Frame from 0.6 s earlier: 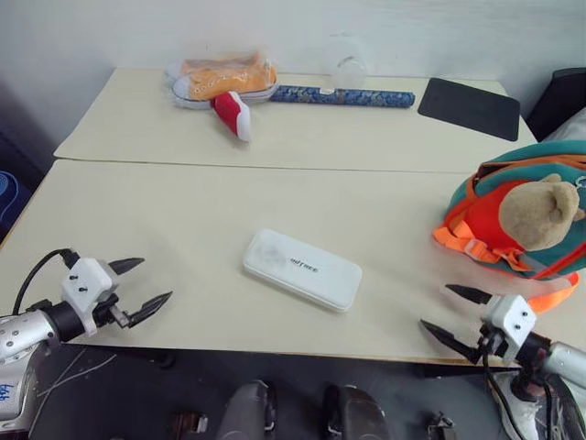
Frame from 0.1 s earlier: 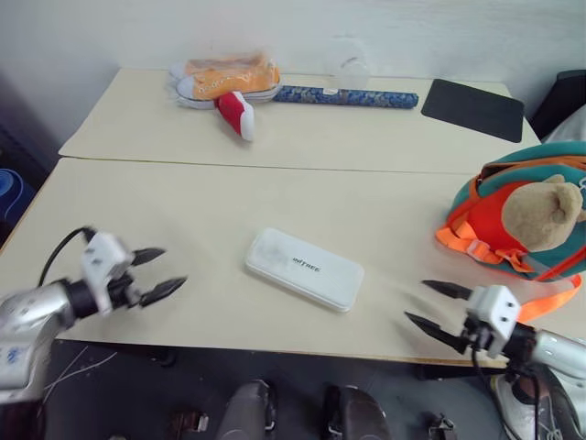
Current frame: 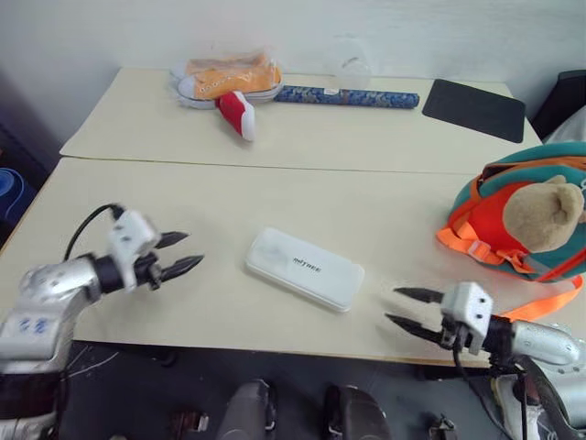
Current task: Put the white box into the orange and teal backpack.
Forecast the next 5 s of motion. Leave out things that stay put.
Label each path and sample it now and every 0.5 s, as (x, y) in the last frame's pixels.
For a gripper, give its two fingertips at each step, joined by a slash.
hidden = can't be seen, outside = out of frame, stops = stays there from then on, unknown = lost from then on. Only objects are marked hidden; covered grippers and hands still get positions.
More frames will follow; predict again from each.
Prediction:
white box: (304, 269) (310, 272) (316, 276) (320, 278) (322, 278) (317, 280) (304, 265) (296, 246) (300, 246) (275, 214) (246, 173)
orange and teal backpack: (527, 209) (527, 209) (527, 209) (527, 209) (527, 209) (527, 209) (527, 209) (525, 205) (519, 195) (484, 195) (439, 207)
tan plush bear keychain: (539, 214) (539, 214) (539, 214) (539, 214) (539, 214) (539, 214) (539, 214) (533, 207) (517, 190) (454, 182) (400, 208)
left gripper: (190, 235)/(204, 256) (209, 251)/(220, 265) (229, 266)/(235, 275) (234, 278)/(239, 286) (272, 271)/(268, 279) (297, 272)/(289, 280) (289, 262)/(283, 270) (278, 248)/(273, 257) (279, 251)/(274, 259) (256, 222)/(252, 233) (228, 187)/(225, 200)
right gripper: (393, 290)/(385, 314) (389, 281)/(383, 298) (384, 273)/(382, 281) (385, 267)/(385, 271) (380, 270)/(380, 274) (371, 271)/(371, 275) (410, 283)/(402, 292) (482, 274)/(465, 287) (496, 228)/(486, 234) (460, 225)/(453, 229) (420, 244)/(414, 249)

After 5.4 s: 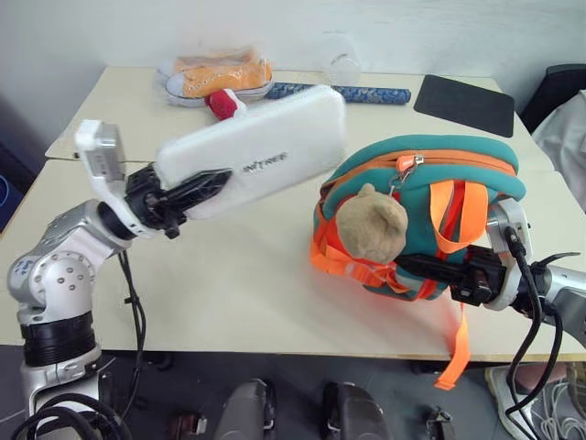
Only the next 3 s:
white box: (251, 153) (339, 174) hidden hidden hidden hidden hidden
orange and teal backpack: (415, 214) (422, 211) (427, 206) (420, 204) (421, 196) (420, 193) (411, 193)
tan plush bear keychain: (371, 225) (381, 219) (390, 214) (372, 212) (368, 194) (351, 181) (290, 164)
left gripper: (233, 171)/(229, 185) (320, 180)/(314, 194) (394, 176)/(381, 203) (334, 141)/(330, 195) (366, 173)/(359, 235) (352, 166)/(356, 185) (286, 148)/(290, 158)
right gripper: (400, 255)/(395, 260) (400, 253)/(394, 259) (398, 251)/(393, 257) (391, 243)/(386, 248) (384, 231)/(378, 236) (386, 228)/(380, 233) (409, 222)/(404, 227)

